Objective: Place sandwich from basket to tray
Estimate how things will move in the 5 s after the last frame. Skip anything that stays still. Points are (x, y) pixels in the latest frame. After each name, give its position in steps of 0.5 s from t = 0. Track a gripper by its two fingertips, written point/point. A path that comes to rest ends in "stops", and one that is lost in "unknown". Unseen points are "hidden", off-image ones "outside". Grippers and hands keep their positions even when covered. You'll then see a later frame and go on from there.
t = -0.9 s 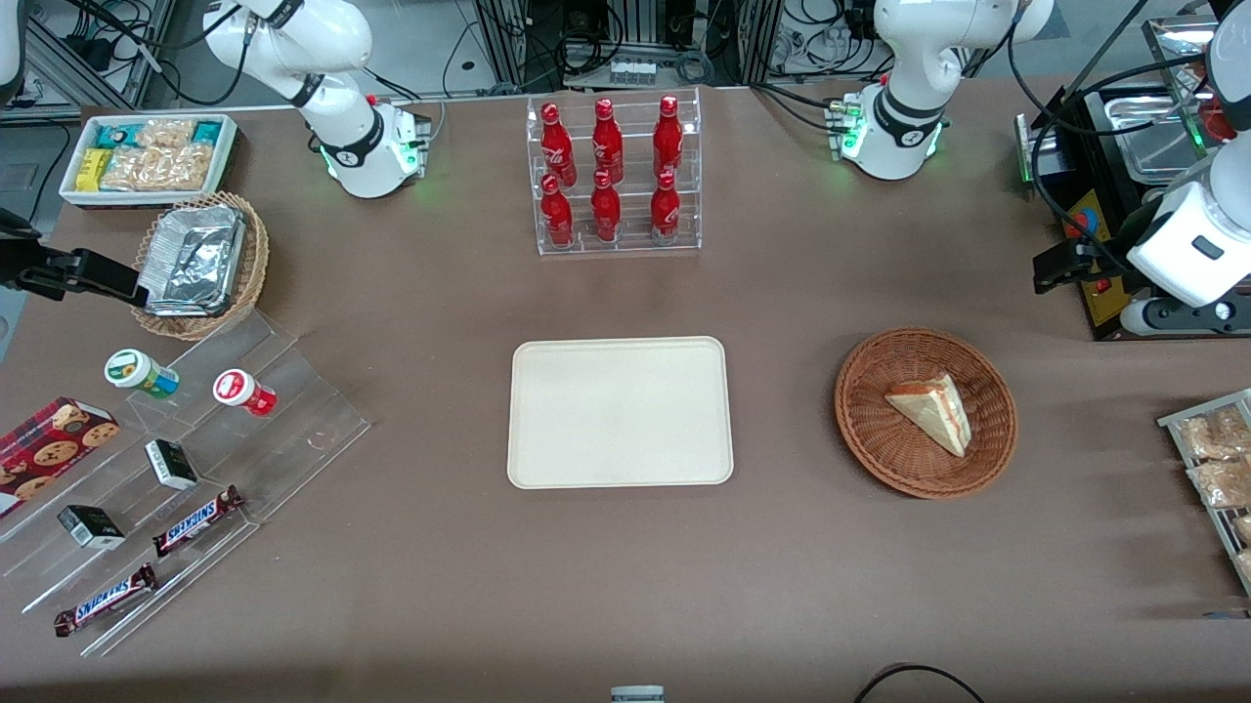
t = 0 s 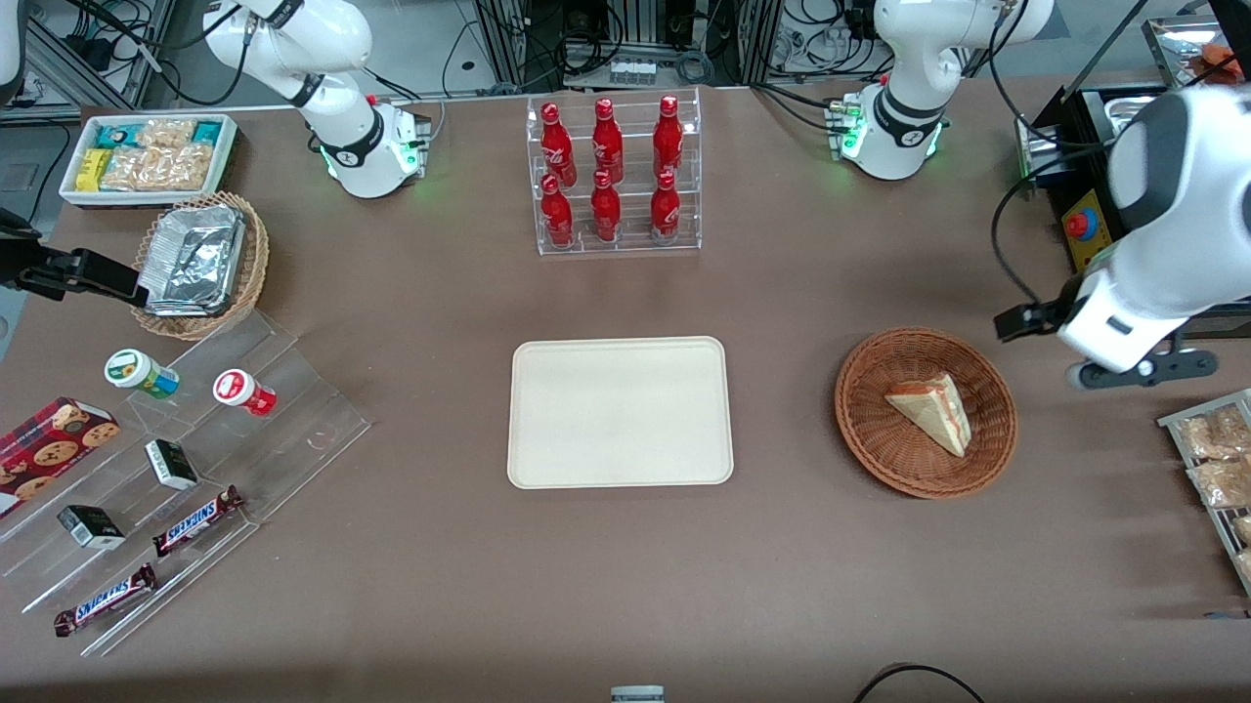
triangular sandwich: (934, 410) (934, 410) (934, 410) (934, 410) (935, 406) (926, 391) (835, 358) (726, 364) (689, 380) (652, 397) (623, 410)
gripper: (1007, 334)/(1078, 324) (955, 387)/(1002, 355) (927, 402)/(961, 366) (917, 405)/(945, 373) (927, 397)/(935, 387) (927, 367)/(933, 361) (835, 325)/(843, 321) (714, 317)/(724, 316) (633, 351)/(641, 350) (610, 364)/(618, 363) (620, 378)/(627, 378)

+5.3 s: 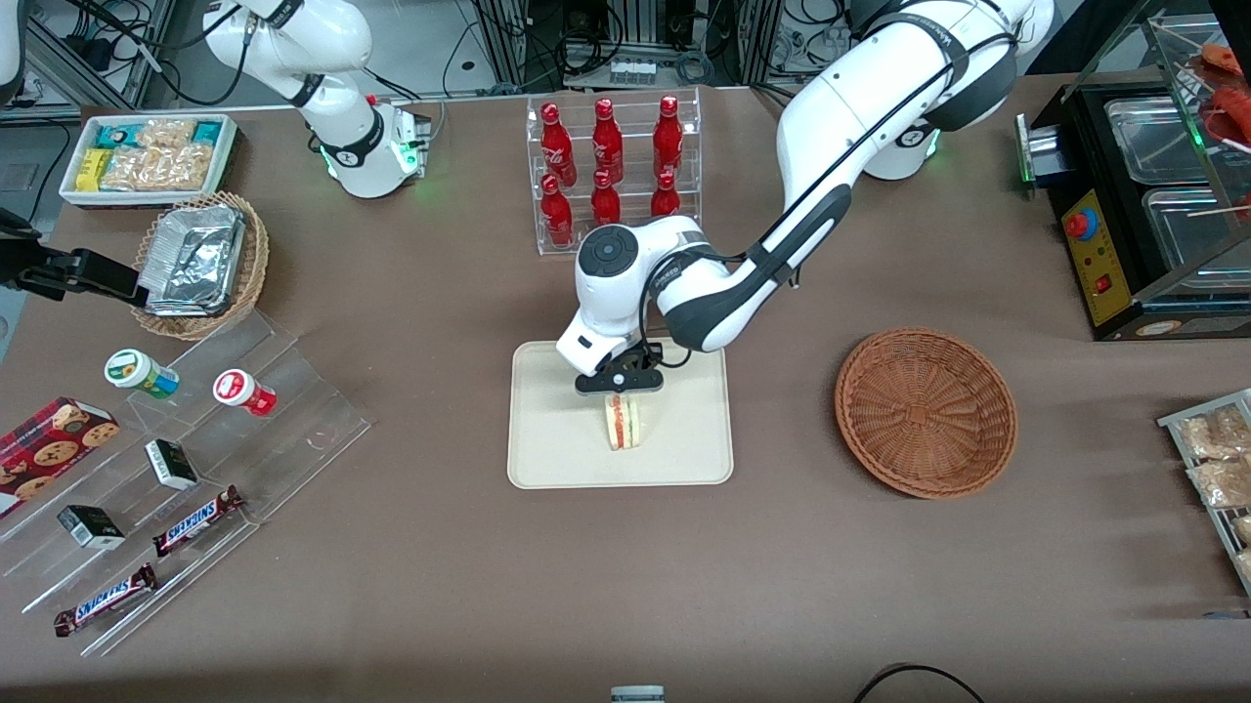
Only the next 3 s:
gripper: (612, 380)/(631, 379) (615, 377)/(671, 365) (717, 355)/(780, 333) (832, 329)/(903, 315) (914, 318)/(989, 311) (1017, 297)/(1096, 298) (1072, 277)/(1153, 277)

